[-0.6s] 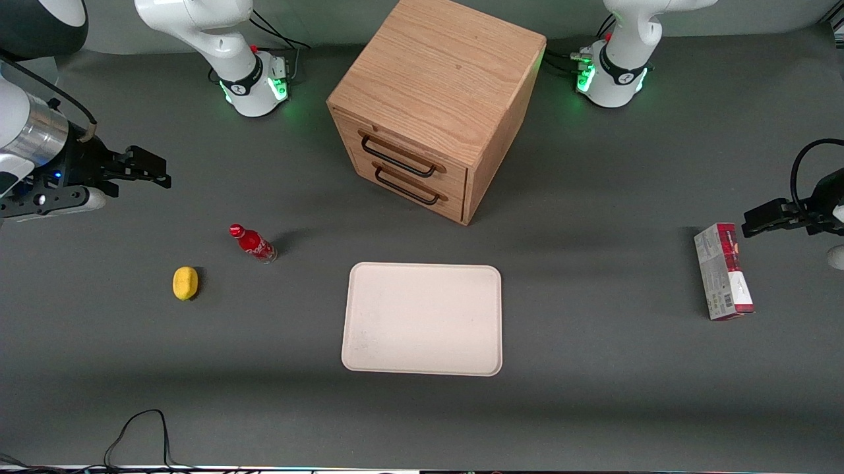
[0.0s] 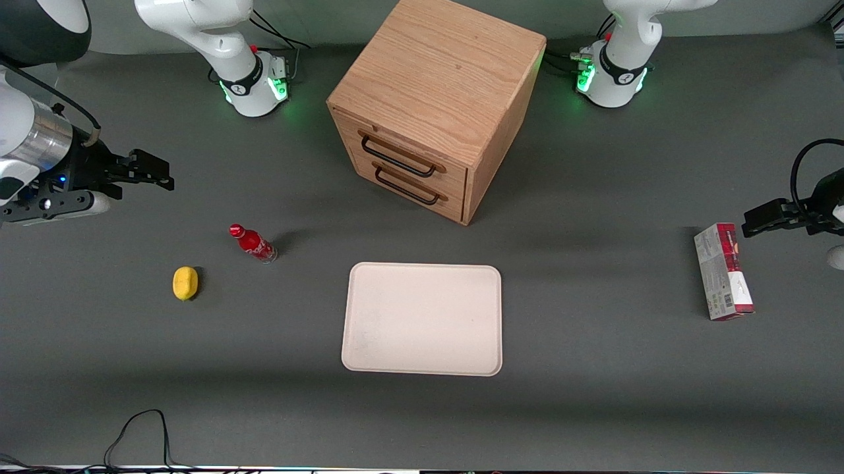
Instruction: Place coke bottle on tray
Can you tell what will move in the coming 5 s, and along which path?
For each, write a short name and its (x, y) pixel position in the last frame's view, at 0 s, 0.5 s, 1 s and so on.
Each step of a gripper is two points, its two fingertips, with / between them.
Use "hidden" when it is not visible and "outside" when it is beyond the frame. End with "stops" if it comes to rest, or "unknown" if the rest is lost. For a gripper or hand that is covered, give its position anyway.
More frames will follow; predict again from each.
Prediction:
red coke bottle: (255, 244) (255, 244) (255, 244) (255, 244) (255, 244) (255, 244) (255, 244) (255, 244) (255, 244) (237, 234) (211, 219)
gripper: (124, 194)/(172, 186) (120, 199)/(168, 191) (121, 198)/(170, 189) (123, 146)/(171, 137) (144, 146)/(188, 138) (179, 194)/(219, 188) (213, 228)/(250, 222) (221, 233)/(257, 227) (231, 233)/(254, 229) (236, 232)/(248, 230) (193, 210)/(207, 207)

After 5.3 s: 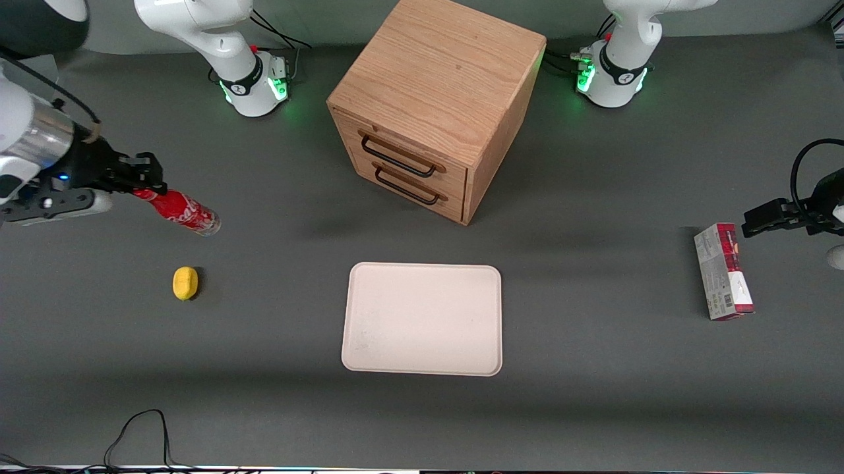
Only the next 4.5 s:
red coke bottle: (181, 209) (222, 258) (332, 320) (356, 339) stops
gripper: (150, 194)/(167, 191) (189, 246)/(205, 245) (313, 308)/(327, 309) (342, 327)/(356, 328) (341, 328)/(354, 329) (330, 328)/(361, 331) (318, 326)/(358, 331) (217, 294)/(261, 294) (142, 213)/(186, 208) (119, 187)/(163, 180)

